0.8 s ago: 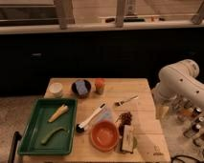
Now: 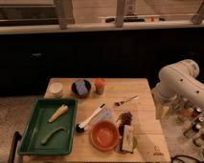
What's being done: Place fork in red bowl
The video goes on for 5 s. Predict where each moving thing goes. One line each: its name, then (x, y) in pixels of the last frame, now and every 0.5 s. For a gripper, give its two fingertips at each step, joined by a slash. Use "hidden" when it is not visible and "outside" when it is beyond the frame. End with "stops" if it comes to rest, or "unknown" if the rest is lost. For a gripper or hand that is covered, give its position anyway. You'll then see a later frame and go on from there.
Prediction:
robot's right gripper: (159, 119)/(153, 96) (159, 119)/(153, 96) (157, 117)/(151, 94) (154, 115)/(147, 93) (151, 112)/(144, 91) (150, 111)/(143, 91) (149, 111)/(142, 91) (148, 111)/(141, 92) (147, 111)/(140, 93) (146, 111)/(139, 93) (145, 111)/(139, 94)

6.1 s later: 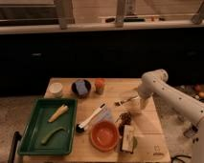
metal fork: (126, 101) (126, 101) (126, 101) (126, 101) (127, 102) (127, 102) (127, 101) (127, 101) (127, 104) (126, 107) (125, 110)
robot's right gripper: (142, 109)/(135, 92) (139, 109)/(130, 92) (134, 109)/(125, 94) (130, 108)/(123, 98) (127, 104)/(126, 102) (126, 103)/(126, 102) (127, 103)/(126, 102) (130, 100)/(130, 99) (130, 99)/(130, 98) (130, 99)/(129, 98) (129, 100)/(128, 99)

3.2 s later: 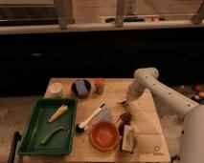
metal fork: (128, 100) (127, 103) (126, 105) (125, 108) (125, 111) (124, 113) (123, 116) (122, 119) (121, 121) (121, 124) (120, 126)
robot's right gripper: (128, 102)/(128, 101) (131, 99)/(130, 98) (130, 99)/(129, 98) (129, 99)/(128, 98) (129, 100)/(128, 99) (129, 103)/(128, 102) (128, 107)/(127, 106) (128, 112)/(127, 111) (127, 117)/(126, 116) (124, 122)/(123, 121) (119, 126)/(118, 125)

